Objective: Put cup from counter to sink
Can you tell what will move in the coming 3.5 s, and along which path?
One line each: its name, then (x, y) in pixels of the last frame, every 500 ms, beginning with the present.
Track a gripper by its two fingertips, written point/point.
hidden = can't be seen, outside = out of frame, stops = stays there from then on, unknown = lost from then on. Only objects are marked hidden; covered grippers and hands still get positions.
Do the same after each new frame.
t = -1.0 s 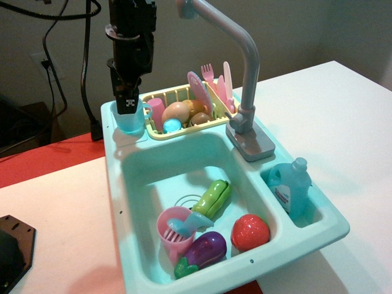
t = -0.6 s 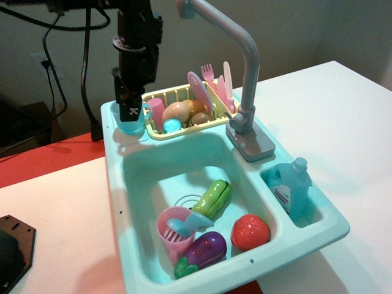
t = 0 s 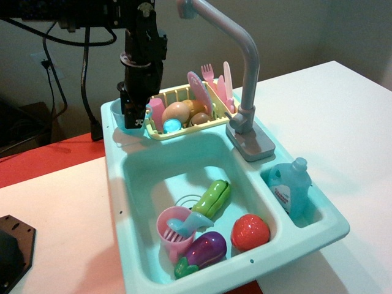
translucent blue cup: (130, 116) (129, 115) (127, 95) (162, 109) (181, 155) (176, 164) (171, 173) (171, 180)
black robot gripper: (134, 129)/(130, 113) (132, 125)/(129, 116) (129, 107)/(127, 100) (165, 125)/(162, 117) (184, 184)/(179, 172) (182, 193)/(177, 180) (179, 203)/(175, 189) (176, 203)/(171, 190)

